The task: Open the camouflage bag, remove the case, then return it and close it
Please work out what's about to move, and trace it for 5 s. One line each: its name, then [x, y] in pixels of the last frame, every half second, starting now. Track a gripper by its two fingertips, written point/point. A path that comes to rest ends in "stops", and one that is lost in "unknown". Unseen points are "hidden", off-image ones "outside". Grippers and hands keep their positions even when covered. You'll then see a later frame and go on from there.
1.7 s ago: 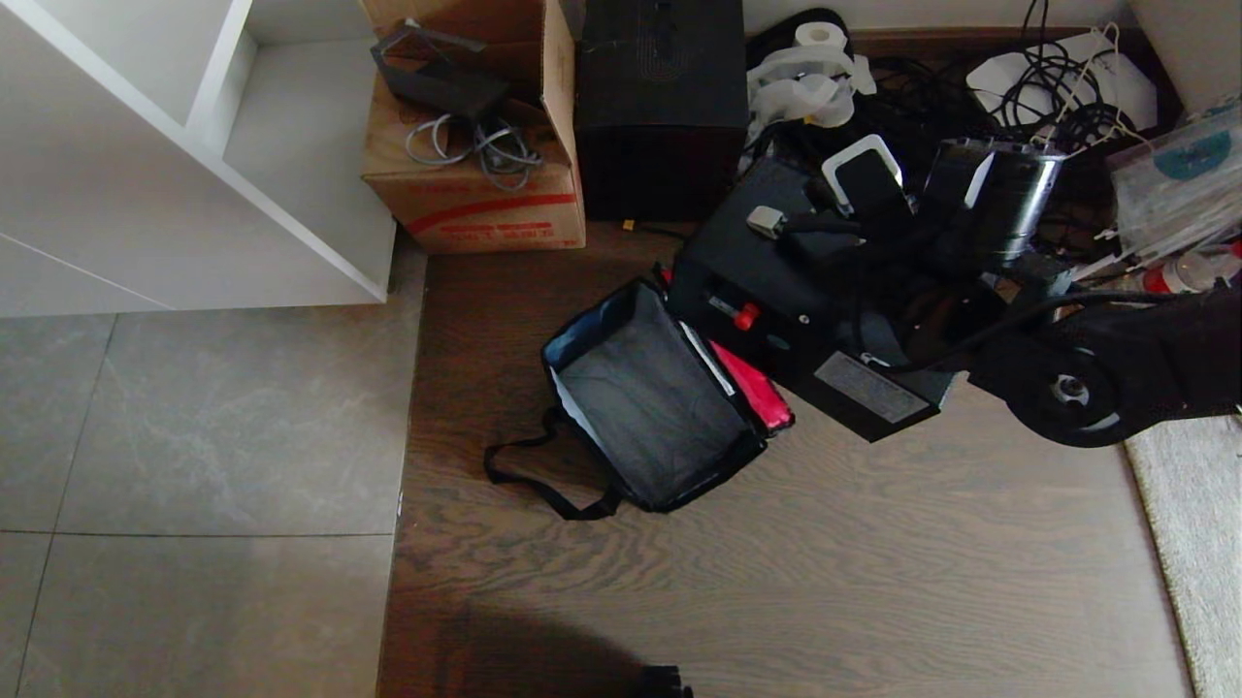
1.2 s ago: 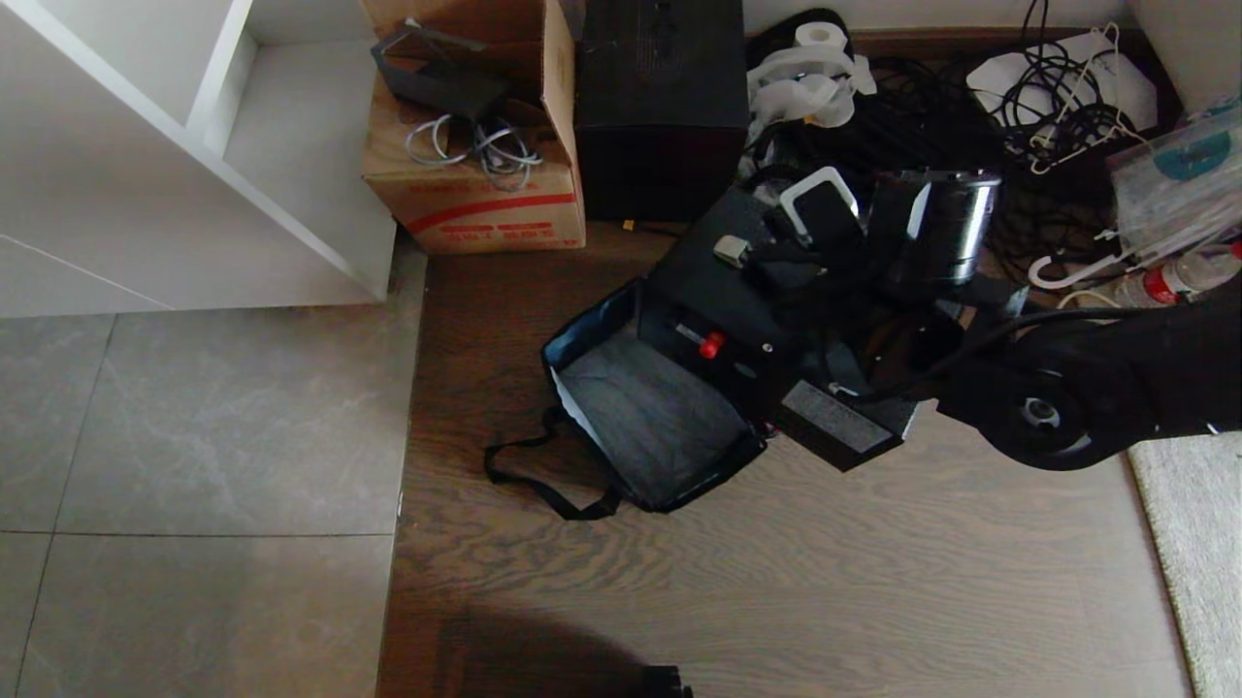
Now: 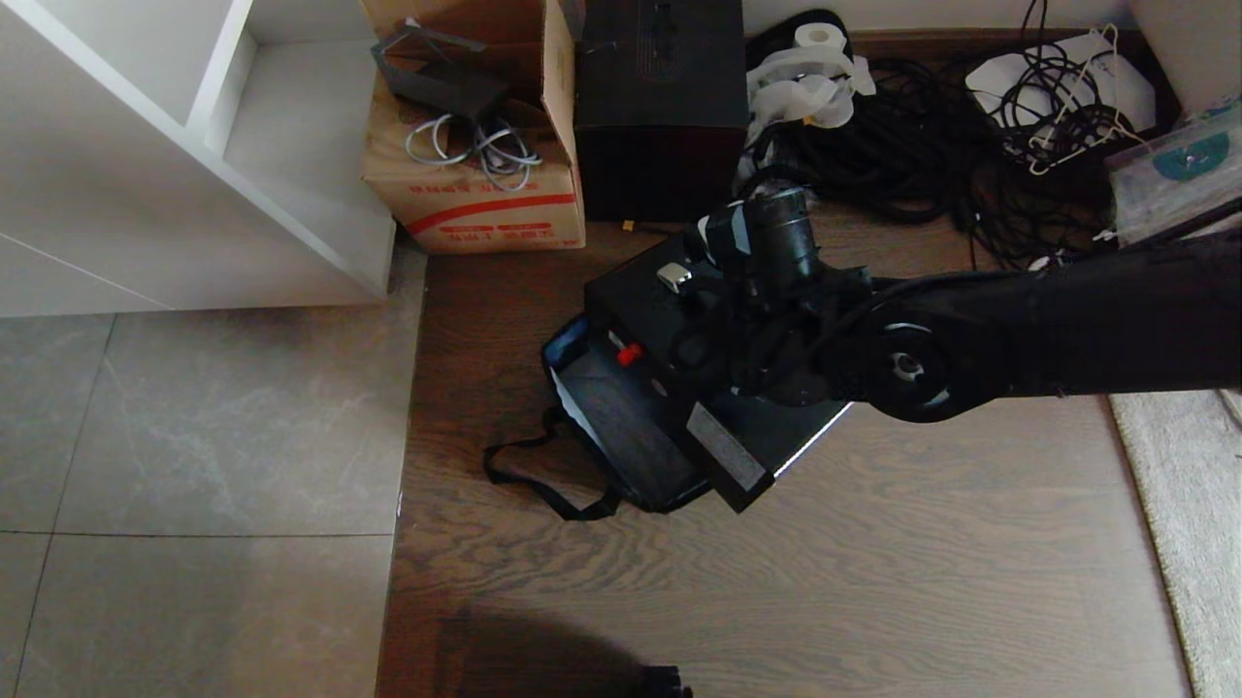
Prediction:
black case with handle and red knob: [712, 368] [690, 364] [668, 359] [662, 363] [659, 366] [653, 373] [649, 384] [646, 386] [643, 381] [637, 379] [633, 382]
right gripper: [712, 326]/[720, 337] [688, 325]/[696, 336] [664, 324]/[671, 335] [655, 330]/[663, 342] [652, 334]/[660, 345] [646, 342]/[654, 354] [641, 355]/[649, 366] [639, 357]/[646, 368] [636, 352]/[643, 364] [629, 354]/[637, 366] [625, 364]/[633, 376]

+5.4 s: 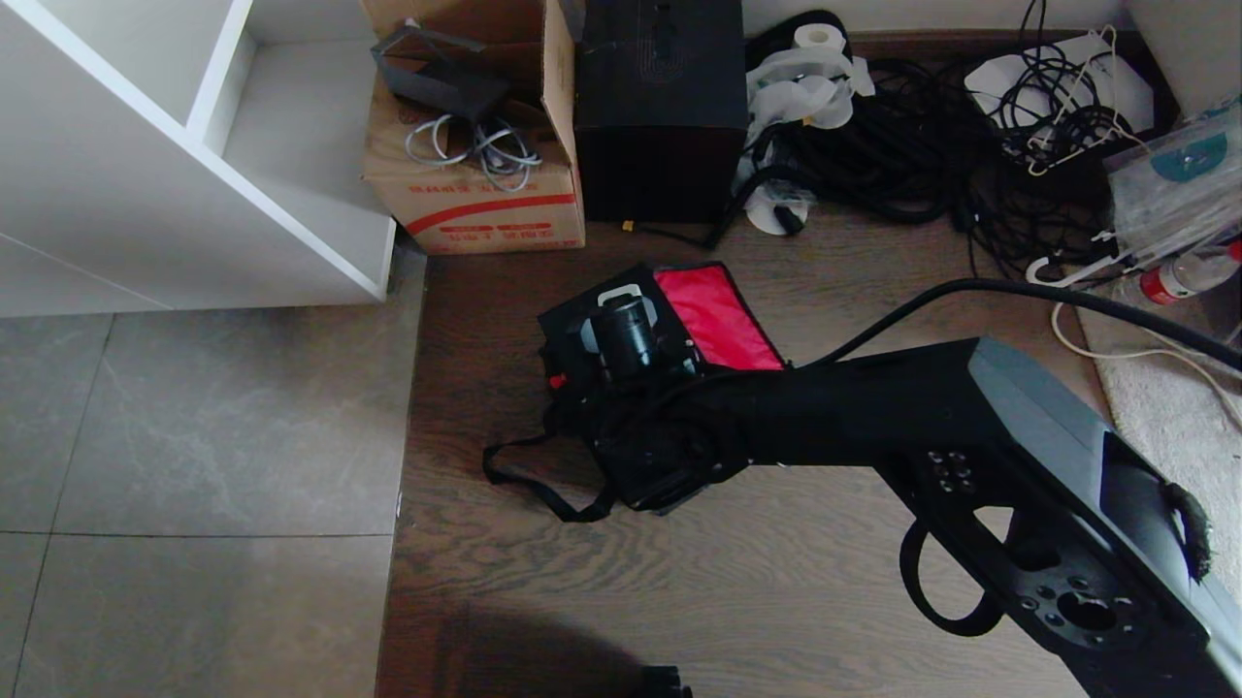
black case with handle and red knob: [629, 386] [628, 390] [618, 397] [616, 402] [612, 406] [606, 411] [601, 417] [600, 419] [602, 423] [604, 425] [615, 429]
right gripper: [621, 370]/[629, 382] [618, 372]/[626, 384] [610, 376]/[618, 387] [606, 386]/[614, 398] [603, 393]/[611, 405] [599, 399]/[606, 411] [593, 405]/[601, 417] [592, 406]/[600, 417] [594, 411]/[602, 423] [595, 414]/[603, 426] [586, 424]/[600, 442]

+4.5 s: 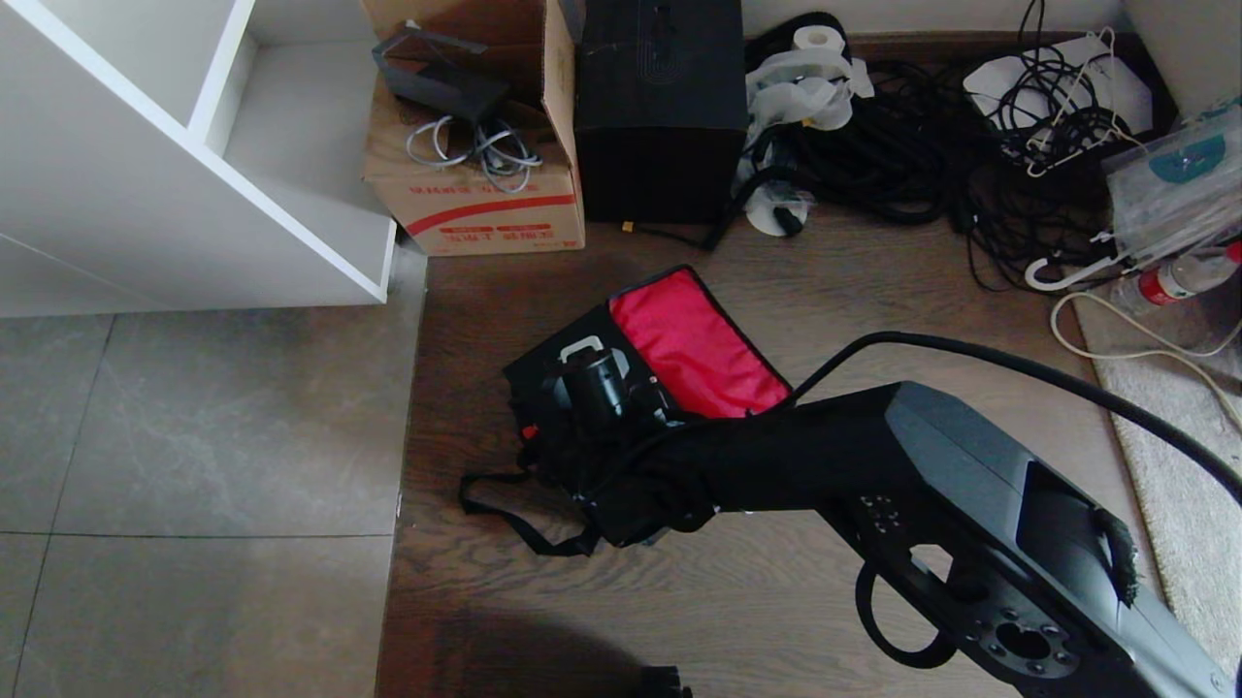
black case with handle and red knob: [603, 425] [614, 429] [623, 432] [623, 432] [623, 432] [623, 432] [623, 432] [623, 432] [623, 432] [625, 431] [635, 427]
camouflage bag with red-lined lid: [642, 409] [646, 407] [650, 405] [650, 405] [650, 405] [650, 405] [650, 405] [650, 406] [648, 407] [653, 401] [663, 394]
right gripper: [596, 413]/[603, 425] [586, 423]/[600, 441] [592, 428]/[612, 451] [695, 392]/[717, 418] [756, 369]/[783, 400] [751, 364]/[785, 403] [740, 362]/[777, 404] [739, 368]/[768, 401] [749, 380]/[755, 388] [765, 356]/[771, 364] [771, 350]/[777, 359]

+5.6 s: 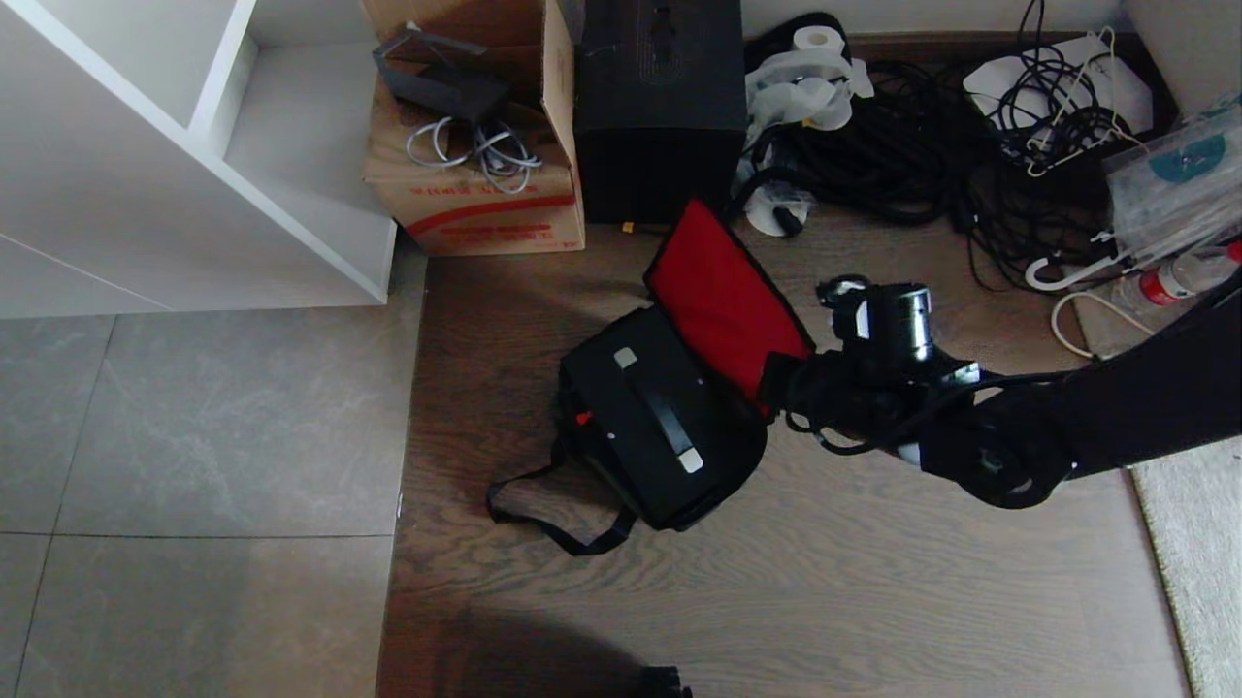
black case with handle and red knob: [660, 417] [662, 419] [662, 419] [662, 419] [662, 419] [662, 419] [662, 419] [668, 418] [683, 414] [709, 407] [734, 401]
camouflage bag with red-lined lid: [683, 384] [683, 387] [683, 390] [681, 401] [681, 401] [681, 401] [681, 401] [686, 400] [698, 396] [717, 388] [736, 380]
right gripper: [763, 378]/[767, 388] [751, 416]/[759, 428] [739, 438]/[762, 459] [738, 482]/[767, 506] [708, 456]/[745, 491] [709, 486]/[741, 510] [718, 498]/[730, 508] [733, 495]/[741, 503] [767, 479]/[771, 487] [814, 443]/[817, 451] [850, 405]/[854, 413]

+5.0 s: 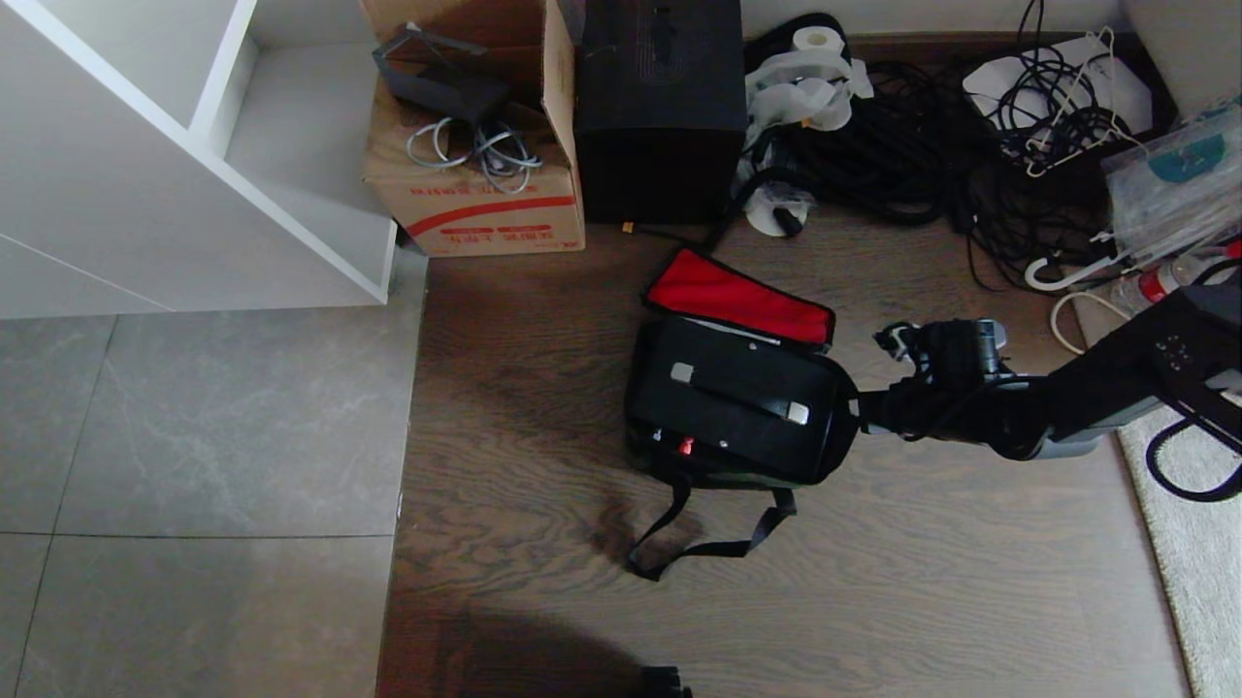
right gripper: [850, 405]/[854, 413] [817, 441]/[849, 460] [759, 477]/[800, 502] [729, 485]/[772, 512] [724, 495]/[765, 524] [731, 503]/[763, 528] [742, 511]/[758, 532] [747, 514]/[758, 533] [761, 507]/[772, 527] [800, 476]/[812, 495] [837, 450]/[852, 463]

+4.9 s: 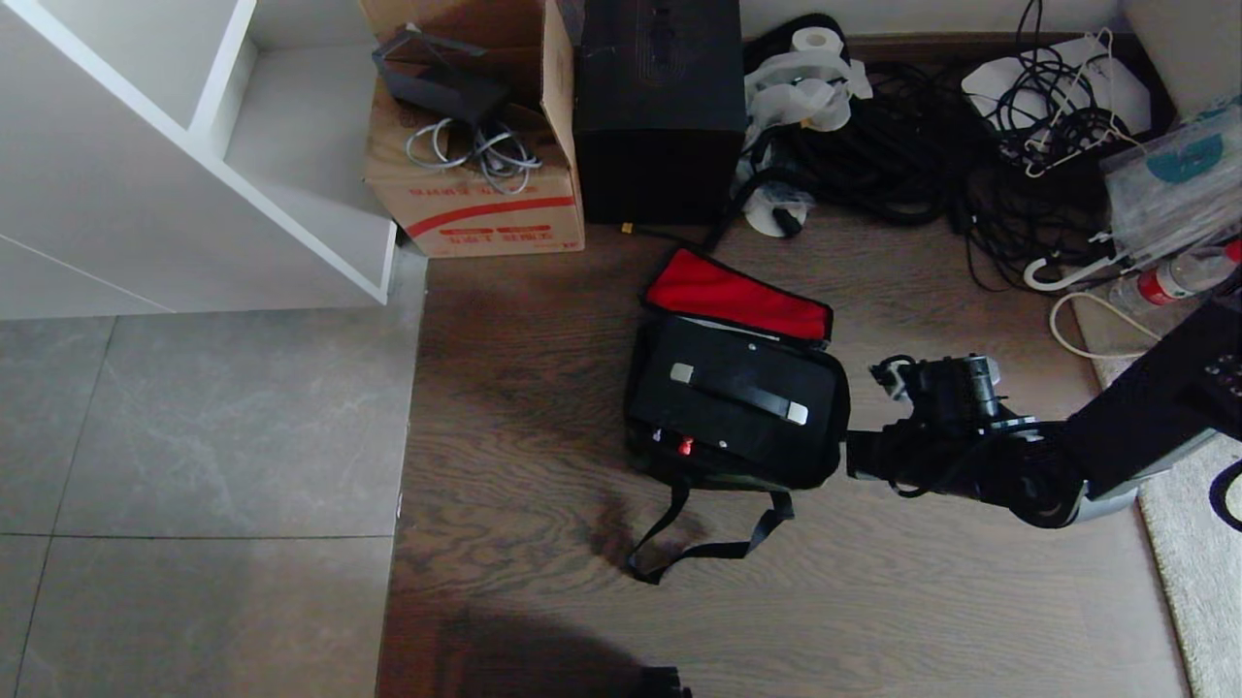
right gripper: [840, 448]/[852, 461] [828, 454]/[853, 468] [811, 458]/[842, 477] [810, 462]/[842, 480] [812, 466]/[843, 483] [831, 471]/[850, 480] [844, 471]/[851, 477] [849, 466]/[857, 475] [840, 453]/[853, 466] [823, 452]/[850, 468] [815, 452]/[848, 469]

